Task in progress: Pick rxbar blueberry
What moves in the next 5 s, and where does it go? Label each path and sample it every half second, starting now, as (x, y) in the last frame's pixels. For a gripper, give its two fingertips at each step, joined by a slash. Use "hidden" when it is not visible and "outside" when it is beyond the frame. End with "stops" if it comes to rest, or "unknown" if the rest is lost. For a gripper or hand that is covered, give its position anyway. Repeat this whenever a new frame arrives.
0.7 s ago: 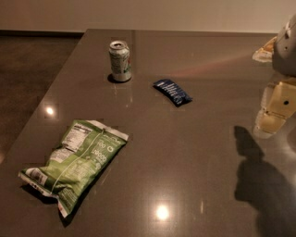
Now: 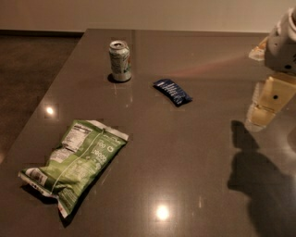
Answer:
dark blue snack bar: (173, 92) (173, 92) (173, 92) (173, 92) (173, 92) (173, 92) (173, 92) (173, 90) (176, 86) (177, 80) (176, 69)
robot gripper: (253, 128)/(251, 56) (224, 116)/(238, 56) (200, 108)/(224, 59) (180, 104)/(211, 65) (166, 104)/(203, 71) (159, 103)/(196, 76) (162, 101)/(191, 81) (167, 97)/(187, 84) (171, 91)/(184, 82) (174, 83)/(183, 77) (174, 72)/(182, 66)

